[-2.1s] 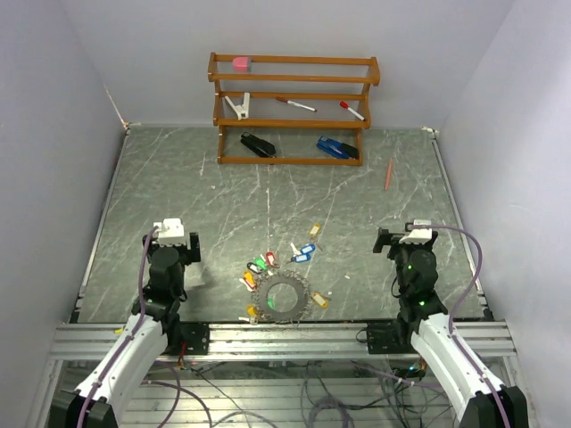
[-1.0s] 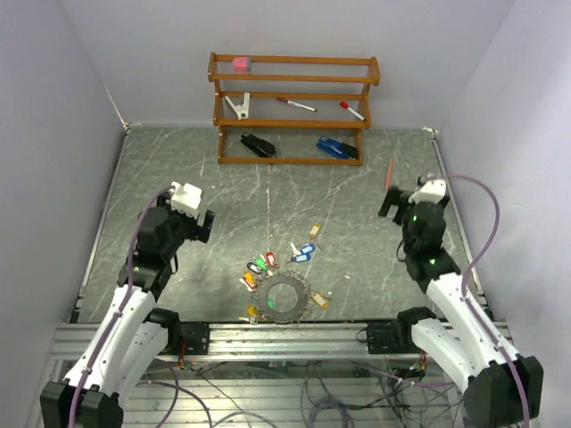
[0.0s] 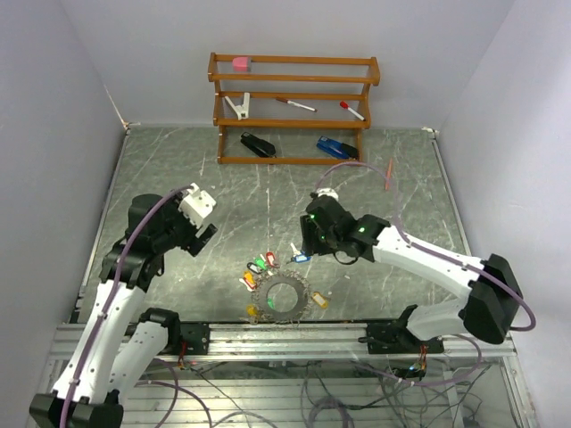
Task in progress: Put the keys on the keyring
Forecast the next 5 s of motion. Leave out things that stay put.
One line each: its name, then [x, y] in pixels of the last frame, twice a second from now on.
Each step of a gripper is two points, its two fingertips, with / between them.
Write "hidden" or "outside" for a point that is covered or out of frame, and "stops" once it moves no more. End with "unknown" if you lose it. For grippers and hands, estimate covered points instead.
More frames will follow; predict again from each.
metal keyring disc with tagged keys: [282, 297] [282, 297] [282, 297] [282, 297] [283, 297] [278, 284] [263, 254] [255, 248] [249, 239] [246, 239] [243, 237]
robot's left gripper: [185, 210]/[207, 231] [183, 212]/[206, 232] [182, 214]/[205, 234] [182, 214]/[205, 235] [182, 214]/[205, 235] [188, 205]/[211, 225] [206, 191]/[228, 211] [219, 200]/[238, 221] [220, 206]/[238, 228] [224, 215]/[239, 238] [229, 222]/[239, 242]
robot's right gripper: [304, 247]/[320, 244] [282, 266]/[295, 263] [279, 268]/[290, 266] [285, 272]/[295, 270] [288, 273]/[289, 272] [285, 255]/[286, 255] [263, 236]/[264, 236] [251, 229]/[252, 228] [241, 221]/[242, 221] [234, 223]/[235, 223] [232, 218]/[233, 218]

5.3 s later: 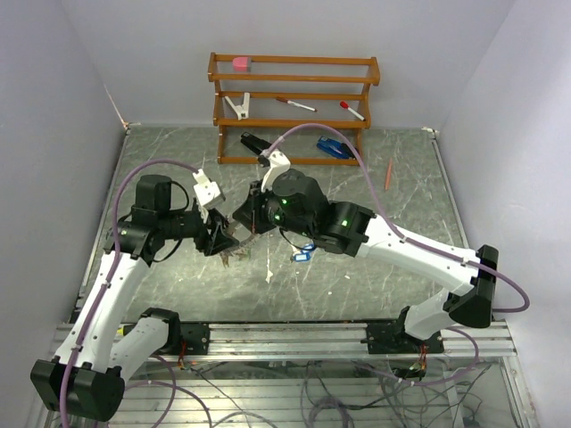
metal keyring disc with tagged keys: [241, 236] [235, 239] [237, 241] [239, 242] [236, 252] [240, 248] [238, 254] [243, 260] [244, 259] [245, 262] [245, 268]
robot's left gripper: [231, 225]/[238, 241] [231, 221]/[240, 240] [231, 219]/[240, 235] [235, 225]/[237, 232] [235, 235]/[237, 239] [231, 228]/[236, 242] [232, 228]/[236, 244] [236, 235]/[237, 246] [235, 239]/[236, 244] [237, 242]/[237, 246] [237, 249]/[237, 252]
robot's right gripper: [234, 214]/[235, 214] [235, 217]/[236, 217] [233, 219]/[234, 218] [232, 221]/[232, 221] [230, 227]/[231, 226] [232, 228]/[232, 228] [232, 229]/[233, 229] [232, 232]/[233, 231] [232, 233]/[233, 233] [233, 236]/[234, 236] [228, 221]/[237, 218]

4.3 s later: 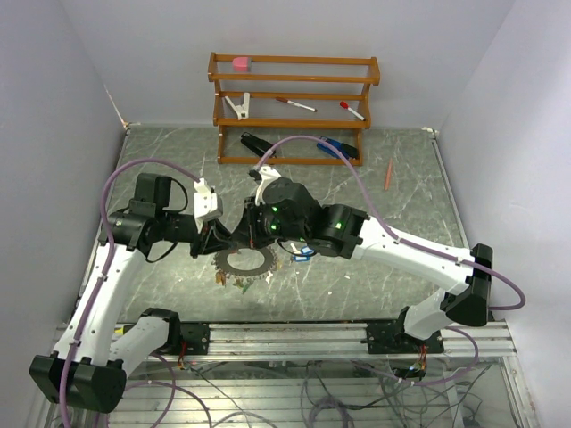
metal keyring disc with tagged keys: [245, 259] [245, 266] [246, 266] [247, 258] [247, 255] [246, 255] [246, 254] [245, 252] [242, 246] [238, 240] [239, 240]
key with yellow tag: hidden hidden hidden [315, 233] [315, 234] [314, 235] [313, 234] [312, 225] [304, 208] [272, 219] [240, 229]
robot's left gripper: [236, 241]/[236, 245] [237, 247]/[238, 250] [238, 245]/[238, 247] [238, 234]/[238, 236] [236, 233]/[237, 235] [235, 232]/[236, 234] [235, 232]/[236, 234] [235, 233]/[235, 234] [231, 222]/[232, 224] [229, 218]/[230, 220] [230, 217]/[231, 218]
robot's right gripper: [233, 235]/[233, 234] [227, 228]/[234, 225] [271, 200]/[293, 195] [315, 230]/[328, 229] [314, 235]/[321, 234] [314, 236]/[321, 236] [313, 234]/[316, 233] [316, 230]/[317, 229] [314, 190]/[314, 190] [272, 212]/[272, 212] [242, 221]/[242, 221]

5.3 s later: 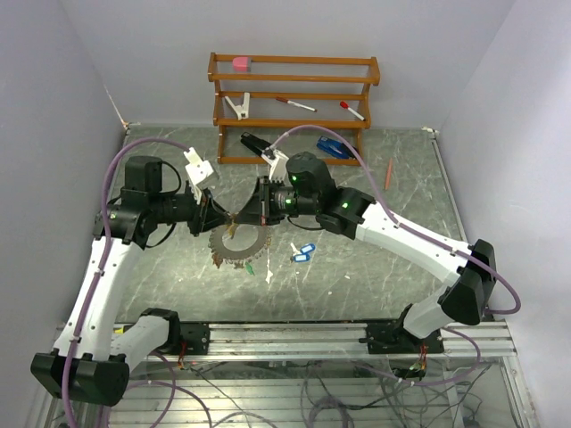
metal keyring disc with tagged keys: [239, 239] [238, 238] [239, 239] [241, 241] [242, 243] [242, 243] [241, 243] [239, 243] [238, 244] [239, 247] [242, 251]
robot's left gripper: [230, 216]/[230, 218] [229, 217]/[230, 219] [229, 218]/[230, 219] [231, 219]/[232, 220] [232, 221]/[233, 223] [232, 221]/[233, 223] [231, 220]/[231, 221] [230, 220]/[231, 222] [229, 224]/[230, 226] [231, 227]/[231, 228] [232, 231]/[232, 232]
robot's right gripper: [235, 219]/[236, 219] [233, 218]/[234, 218] [234, 219]/[234, 219] [239, 217]/[239, 217] [238, 217]/[238, 217] [236, 218]/[237, 218] [237, 220]/[238, 220] [237, 221]/[237, 221] [232, 221]/[232, 221] [226, 219]/[227, 219] [224, 216]/[226, 217]

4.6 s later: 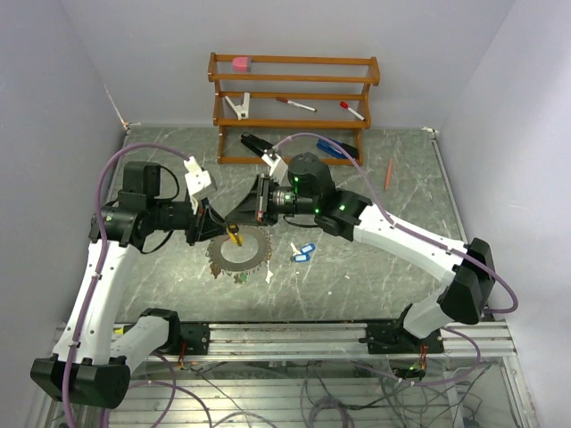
metal keyring disc with tagged keys: [239, 248] [244, 253] [248, 255] stops
key with yellow tag: [234, 235] [240, 236] [245, 236] [246, 233] [246, 233] [248, 235] [248, 236] [247, 235] [248, 235] [250, 236] [243, 238]
robot's right gripper: [226, 219]/[226, 220] [222, 208]/[228, 212] [246, 169]/[256, 172] [251, 227]/[260, 219] [249, 229]/[262, 215] [248, 228]/[260, 214] [244, 232]/[255, 217] [244, 230]/[255, 214] [246, 218]/[258, 202] [243, 212]/[256, 196] [255, 202]/[264, 189]

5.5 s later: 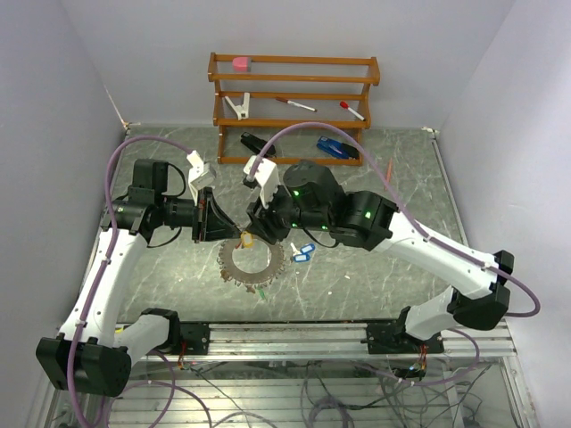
key with yellow tag: [246, 237] [246, 239] [247, 240] [248, 240] [247, 239] [251, 241] [252, 243] [246, 246] stops
robot's right gripper: [247, 228]/[254, 217] [242, 234]/[248, 223] [243, 231]/[245, 226] [243, 229]/[243, 228] [240, 225]/[240, 224] [248, 233]/[249, 232] [245, 232]/[246, 231] [240, 236]/[240, 235] [243, 233]/[243, 232] [244, 239]/[245, 238] [240, 236]/[241, 235]

